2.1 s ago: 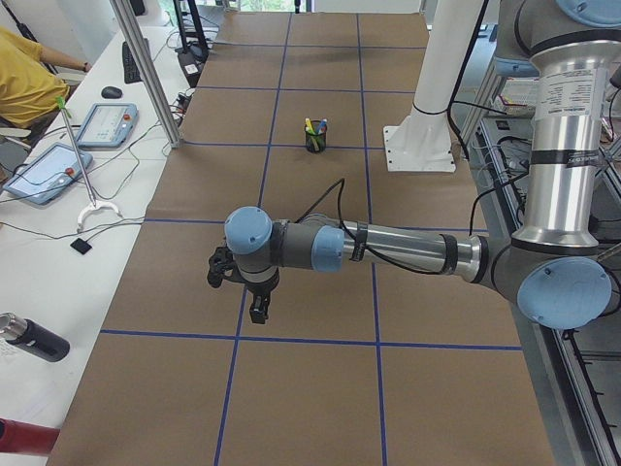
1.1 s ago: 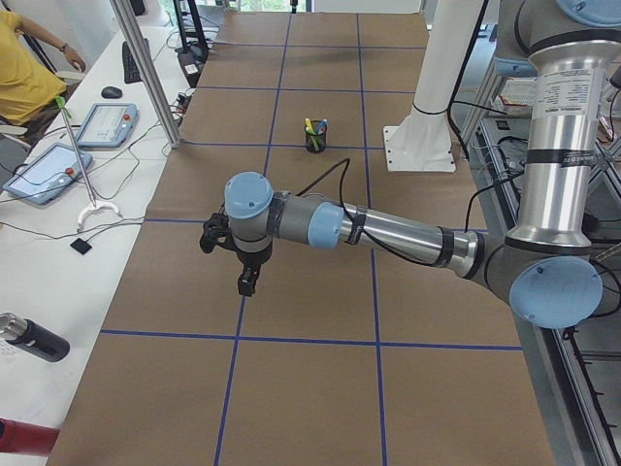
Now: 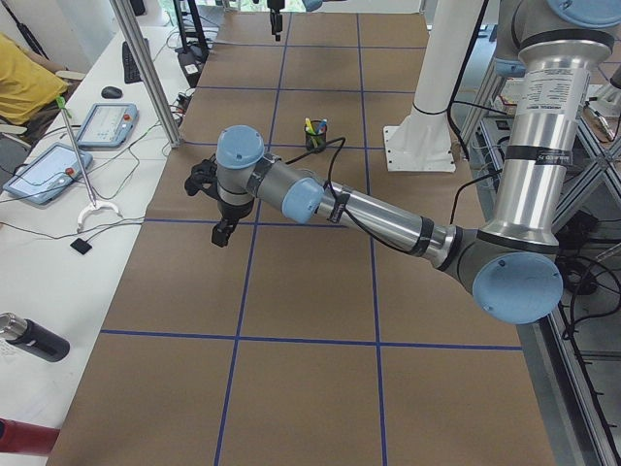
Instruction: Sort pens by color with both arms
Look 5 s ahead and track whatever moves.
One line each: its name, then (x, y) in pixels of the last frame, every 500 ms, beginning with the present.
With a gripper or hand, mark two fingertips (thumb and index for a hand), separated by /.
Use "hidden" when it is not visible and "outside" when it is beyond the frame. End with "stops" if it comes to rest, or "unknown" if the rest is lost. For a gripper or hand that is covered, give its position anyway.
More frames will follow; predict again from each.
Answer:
person's hand: outside (82, 51)/(90, 60) (80, 55)/(87, 63) (76, 62)/(82, 68) (70, 66)/(75, 70) (65, 67)/(70, 71) outside outside outside outside outside
robot's left gripper: (224, 243)/(242, 216) (227, 217)/(241, 190) (237, 202)/(248, 177) stops
robot's right gripper: (278, 42)/(275, 36) (281, 58)/(281, 53) (291, 79)/(295, 73) (309, 103)/(312, 93) (322, 116)/(323, 106) (326, 124)/(326, 117) stops

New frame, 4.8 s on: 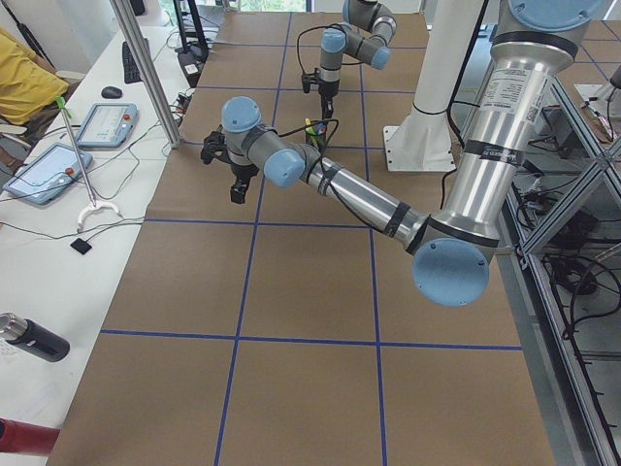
blue pen: (317, 133) (317, 133) (317, 131) (316, 122) (308, 101) (282, 104) (255, 106) hidden hidden hidden hidden
robot's left gripper: (241, 201)/(253, 176) (241, 201)/(253, 176) (241, 201)/(253, 176) (241, 201)/(253, 176) (241, 200)/(253, 175) (241, 199)/(253, 174) (240, 198)/(252, 173) (240, 198)/(252, 173) (240, 195)/(252, 170) (239, 192)/(252, 168) (241, 182)/(252, 157)
robot's right gripper: (325, 125)/(324, 121) (326, 125)/(325, 121) (326, 124)/(325, 122) (327, 114)/(326, 111) (320, 91)/(320, 89) (300, 85)/(300, 83) (270, 97)/(270, 94) (249, 107)/(250, 104) (248, 114)/(249, 111) (251, 119)/(252, 114) (248, 116)/(251, 104)

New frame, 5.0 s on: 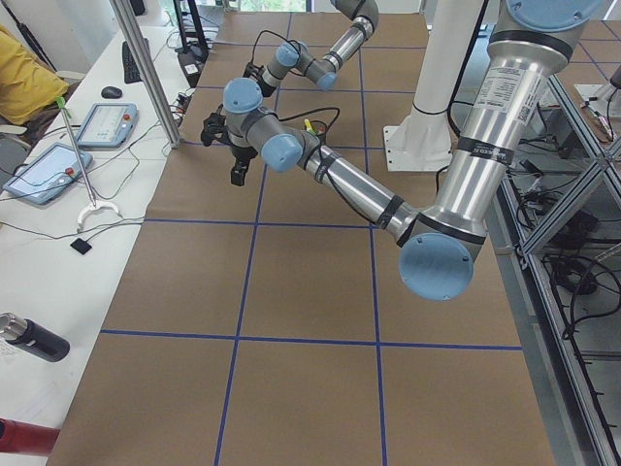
white marker with red cap: (315, 137) (315, 137) (315, 137) (315, 137) (315, 137) (315, 137) (315, 137) (315, 137) (315, 137) (315, 134) (316, 124)
robot's left gripper: (241, 183)/(251, 158) (260, 155)/(265, 131) (288, 131)/(289, 110) (305, 130)/(305, 111) (310, 136)/(312, 122) (319, 133)/(321, 124) (324, 132)/(325, 126) (325, 134)/(326, 127) (326, 133)/(327, 128) (327, 129)/(328, 125) (331, 117)/(332, 113)
robot's right gripper: (248, 117)/(251, 104) (250, 101)/(255, 90) (265, 78)/(268, 67) (280, 68)/(281, 56) stops

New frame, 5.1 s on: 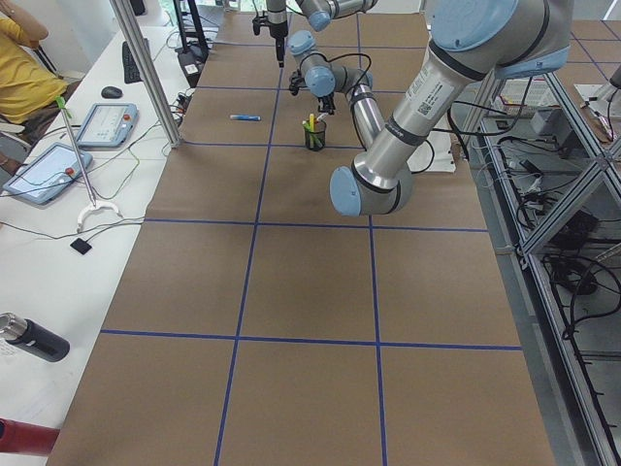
white marker with red cap: (316, 121) (316, 109) (295, 108) (270, 110) (250, 113) (236, 116) (237, 119) (241, 123) stops
robot's left gripper: (332, 115)/(333, 111) (332, 104)/(332, 100) (316, 101)/(316, 97) (285, 110)/(285, 106) (259, 113)/(259, 110) (248, 117)/(248, 114) (252, 119)/(252, 115) (254, 122)/(255, 110) (258, 115)/(259, 98) (268, 110)/(270, 93) (279, 125)/(285, 107)
robot's right gripper: (282, 67)/(283, 56) (282, 67)/(283, 56) (282, 67)/(282, 56) (281, 65)/(281, 53) (282, 61)/(282, 50) (284, 58)/(283, 48) (284, 59)/(284, 48) (284, 59)/(284, 48) (283, 59)/(282, 48) (280, 58)/(282, 49) (284, 75)/(288, 67)

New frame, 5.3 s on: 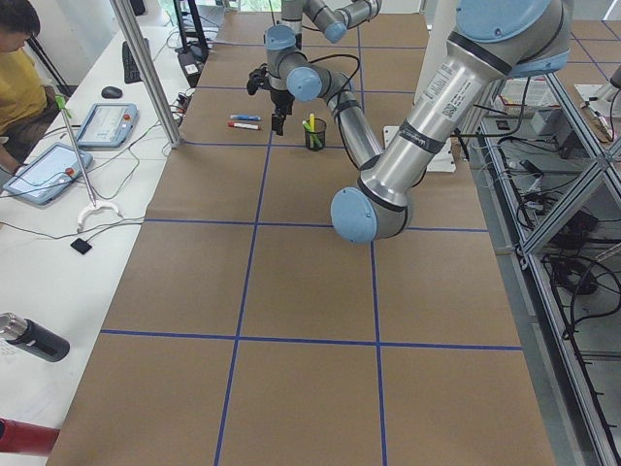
robot's left gripper: (280, 135)/(288, 116) (279, 145)/(290, 126) (278, 155)/(291, 135) stops
robot's right gripper: (289, 86)/(294, 79) (296, 102)/(301, 95) (296, 118)/(301, 109) (299, 130)/(302, 121) (301, 127)/(302, 120) (303, 127)/(303, 120) (305, 129)/(305, 123) (306, 129)/(306, 123) (306, 128)/(307, 125) (308, 125)/(308, 123) (304, 103)/(304, 100)

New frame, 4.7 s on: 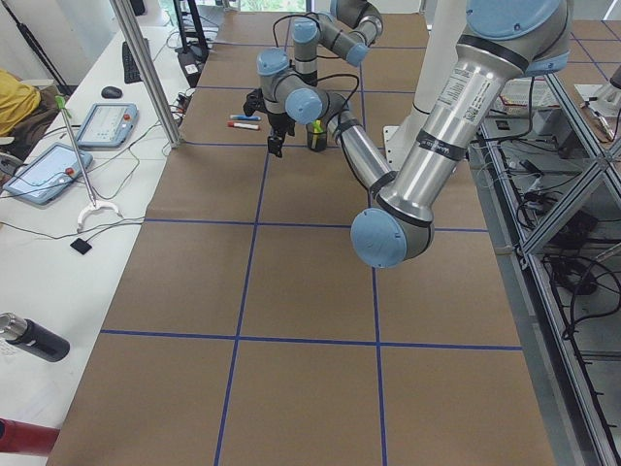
green pen: (311, 120) hidden hidden (239, 105) (230, 111) (224, 119) (234, 128) (243, 138) stops
robot's left gripper: (279, 156)/(291, 137) (279, 155)/(291, 136) (279, 155)/(291, 136) (280, 155)/(292, 135) (281, 154)/(293, 135) (282, 154)/(294, 134) (282, 154)/(294, 134) (282, 153)/(294, 133) (284, 149)/(294, 129) (288, 132)/(294, 110) (295, 113)/(294, 94)
robot's right gripper: (309, 118)/(309, 116) (296, 95)/(296, 93) (269, 89)/(270, 87) (241, 93)/(242, 90) (226, 100)/(228, 98) (227, 111)/(228, 108) (232, 119)/(234, 113) (231, 120)/(235, 112) (228, 116)/(233, 107) (241, 104)/(246, 93) (260, 88)/(263, 78)

